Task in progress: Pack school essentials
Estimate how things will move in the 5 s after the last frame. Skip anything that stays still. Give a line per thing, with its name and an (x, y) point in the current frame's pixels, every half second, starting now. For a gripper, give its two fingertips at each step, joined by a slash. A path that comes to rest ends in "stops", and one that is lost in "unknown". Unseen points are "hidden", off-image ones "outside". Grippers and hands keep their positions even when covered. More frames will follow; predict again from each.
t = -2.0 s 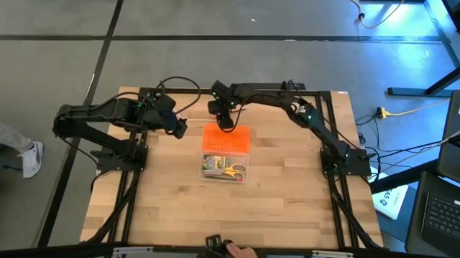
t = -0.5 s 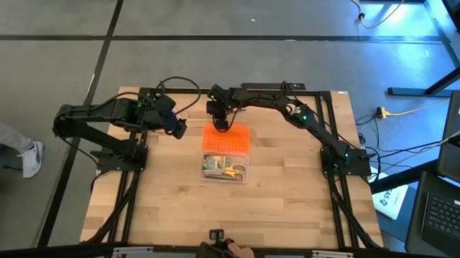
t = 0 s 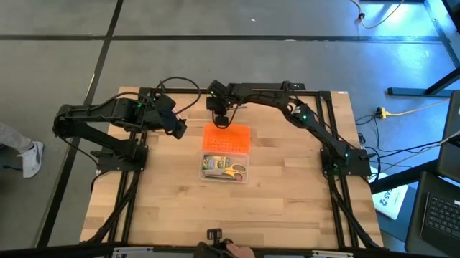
black pen: (235, 109) (239, 105) (239, 124) (236, 145) (231, 167) (228, 176) (225, 178) stops
robot's left gripper: (170, 108)/(186, 120) (170, 108)/(185, 120) (169, 109)/(184, 122) (167, 114)/(180, 130) (164, 130)/(169, 150) (164, 139)/(165, 160) (164, 140)/(164, 161) (164, 140)/(165, 162) (164, 140)/(165, 162) (162, 138)/(166, 158) (155, 122)/(169, 132)
robot's right gripper: (215, 111)/(215, 110) (217, 107)/(217, 106) (216, 120)/(217, 118) (212, 145)/(213, 143) (205, 162)/(206, 160) (204, 168)/(205, 167) (205, 173)/(205, 172) (205, 177)/(206, 175) (205, 178)/(206, 174) (204, 169)/(205, 165) (205, 137)/(206, 133)

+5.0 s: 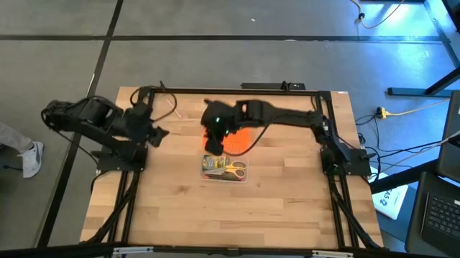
robot's left gripper: (155, 122)/(169, 132) (155, 113)/(173, 116) (159, 108)/(178, 109) (165, 117)/(181, 112) (169, 115)/(183, 106) (170, 121)/(183, 112) (169, 120)/(182, 111) (169, 120)/(183, 111) (170, 119)/(181, 113) (175, 117)/(183, 111) (175, 117)/(182, 113)
robot's right gripper: (205, 137)/(206, 133) (212, 113)/(213, 108) (221, 104)/(221, 100) (227, 100)/(227, 96) stops

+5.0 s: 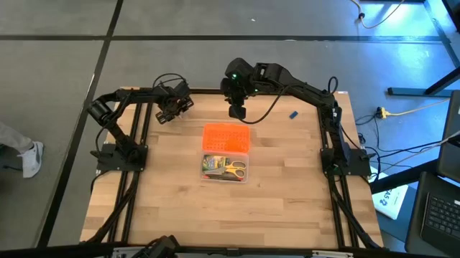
pale pink pen: (174, 109) (174, 109) (174, 109) (175, 109) (175, 110) hidden hidden hidden hidden (211, 139) (215, 146)
robot's left gripper: (175, 117)/(182, 113) (176, 117)/(180, 114) (177, 116)/(179, 115) (177, 117)/(178, 117) (178, 118)/(178, 118) (179, 119)/(180, 119) (180, 116)/(180, 116) (183, 124)/(183, 124) (186, 136)/(186, 136) (201, 149)/(201, 149) (204, 152)/(204, 152)
robot's right gripper: (226, 100)/(226, 95) (226, 100)/(226, 95) (226, 100)/(226, 95) (226, 100)/(226, 95) (226, 100)/(226, 95) (226, 100)/(226, 95) (226, 100)/(226, 95) (222, 97)/(222, 92) (222, 108)/(223, 103) (234, 116)/(234, 111) (236, 113)/(236, 109)

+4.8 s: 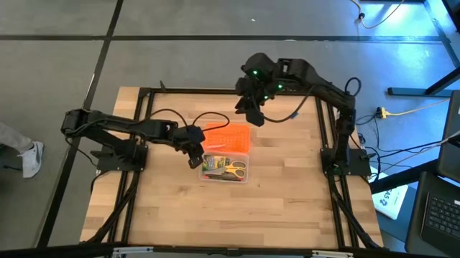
pale pink pen: (214, 146) (216, 146) (216, 146) (216, 146) (216, 146) (216, 145) (217, 145) (217, 143) (218, 143) (218, 158) (219, 172)
robot's left gripper: (204, 152)/(204, 152) (204, 149)/(204, 150) (203, 143)/(204, 146) (207, 142)/(207, 146) (206, 145)/(206, 149) (205, 141)/(206, 144) (205, 142)/(205, 146) (205, 143)/(205, 144) (207, 144)/(207, 146) (206, 165)/(206, 167) (208, 178)/(208, 180)

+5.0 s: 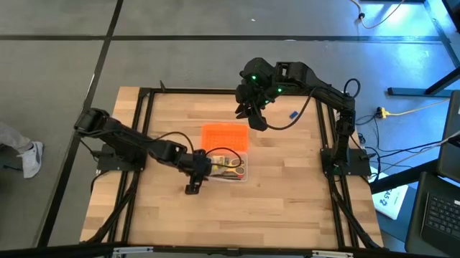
robot's left gripper: (208, 178)/(208, 180) (209, 176)/(209, 178) (209, 174)/(209, 176) (210, 172)/(209, 176) (203, 161)/(203, 165) (200, 143)/(200, 147) (198, 132)/(199, 135) (206, 115)/(207, 119) (210, 109)/(211, 113) (210, 112)/(211, 116) (211, 119)/(210, 123)
robot's right gripper: (237, 118)/(236, 114) (237, 118)/(236, 114) (237, 118)/(236, 114) (237, 118)/(236, 114) (258, 111)/(258, 106) (270, 97)/(272, 93) (287, 105)/(291, 103) (299, 116)/(303, 117) (294, 117)/(298, 117) stops

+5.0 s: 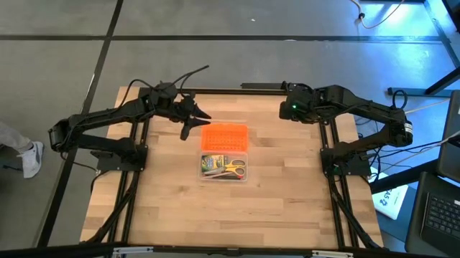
robot's right gripper: (294, 117)/(298, 117) (292, 115)/(297, 116) (291, 117)/(295, 117) (289, 115)/(293, 116) (289, 114)/(294, 115) (288, 111)/(298, 115) (288, 107)/(298, 112) (286, 107)/(295, 112) (289, 112)/(298, 115) (287, 118)/(296, 122) (289, 113)/(298, 117)

